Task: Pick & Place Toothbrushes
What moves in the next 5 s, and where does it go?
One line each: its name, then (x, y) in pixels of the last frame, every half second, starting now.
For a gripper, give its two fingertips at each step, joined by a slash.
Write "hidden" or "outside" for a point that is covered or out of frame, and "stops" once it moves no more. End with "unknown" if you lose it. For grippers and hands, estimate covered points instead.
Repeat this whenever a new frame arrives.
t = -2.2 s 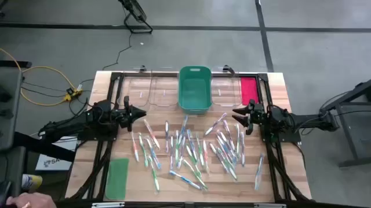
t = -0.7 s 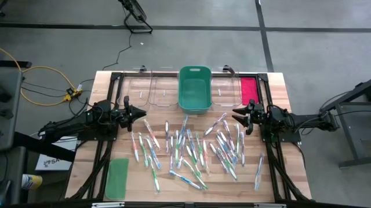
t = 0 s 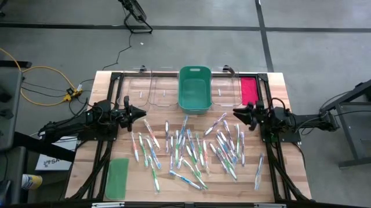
wrapped blue toothbrush: (259, 172) (259, 172) (259, 172) (259, 172) (259, 172) (259, 172) (256, 169) (256, 169) (256, 169) (253, 163) (245, 136)
robot's right gripper: (233, 113)/(233, 110) (234, 118)/(233, 117) (235, 146)/(239, 146) (250, 168)/(256, 169) (255, 169)/(262, 169) (257, 166)/(263, 166) (249, 162)/(255, 162) (254, 162)/(259, 162) (255, 161)/(256, 161) (256, 159)/(256, 159) (243, 127)/(243, 127)

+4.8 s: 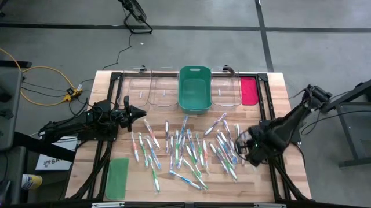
wrapped blue toothbrush: (249, 152) (239, 113) (228, 91) (226, 87) (223, 91) stops
robot's right gripper: (248, 142)/(248, 142) (238, 107)/(238, 107) (226, 80)/(226, 80) (226, 82)/(226, 82) (224, 85)/(227, 85) (235, 89)/(239, 89) (243, 110)/(248, 109) (245, 136)/(250, 136) (245, 144)/(250, 144) (243, 145)/(248, 145) (243, 146)/(246, 146)

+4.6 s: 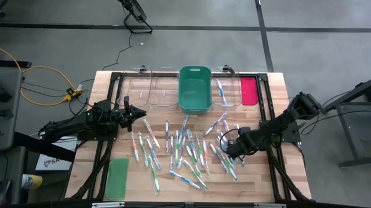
wrapped purple toothbrush: (242, 148) (242, 148) (238, 145) (223, 128) (208, 111) (203, 93) (199, 86) (196, 88) (194, 92) stops
robot's right gripper: (243, 145)/(248, 145) (244, 146)/(245, 146) (240, 143)/(240, 143) (223, 124)/(223, 124) (203, 108)/(203, 108) (199, 93)/(200, 93) (196, 83)/(196, 83) (197, 83)/(199, 83) (198, 84)/(200, 84) (214, 107)/(217, 106) (227, 127)/(232, 126)

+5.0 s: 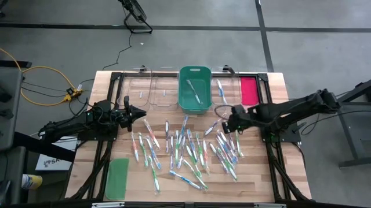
wrapped purple toothbrush: (229, 135) (229, 135) (229, 135) (229, 136) (221, 131) (211, 115) (203, 94) (199, 86) (197, 90) (193, 97) (193, 97)
robot's right gripper: (227, 127)/(232, 126) (228, 134)/(233, 133) (228, 135)/(233, 134) (231, 135)/(231, 135) (222, 133)/(222, 133) (201, 108)/(201, 108) (204, 85)/(204, 85) (199, 86)/(199, 86) (197, 88)/(200, 87) (193, 95)/(195, 94) (201, 117)/(201, 112)

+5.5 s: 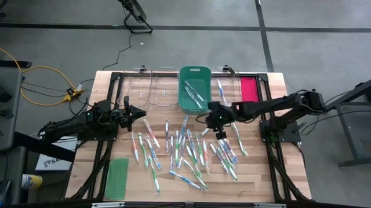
wrapped purple toothbrush: (212, 124) (212, 124) (212, 124) (204, 115) (195, 105) (194, 95) (197, 88) (196, 90) stops
robot's right gripper: (206, 128)/(205, 122) (208, 131)/(206, 126) (209, 130)/(208, 129) (205, 130)/(205, 130) (190, 110)/(190, 110) (190, 86)/(190, 86) (195, 84)/(196, 83) (196, 85)/(200, 84) (204, 101)/(209, 99) (220, 116)/(227, 112) (224, 131)/(230, 128)

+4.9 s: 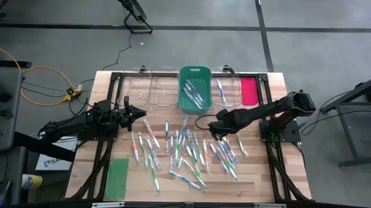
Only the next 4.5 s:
robot's right gripper: (224, 129)/(230, 126) (226, 134)/(231, 132) (223, 136)/(228, 134) (222, 136)/(227, 134) (222, 136)/(227, 134) (222, 135)/(226, 133) (223, 137)/(227, 135) (225, 136)/(229, 134) stops

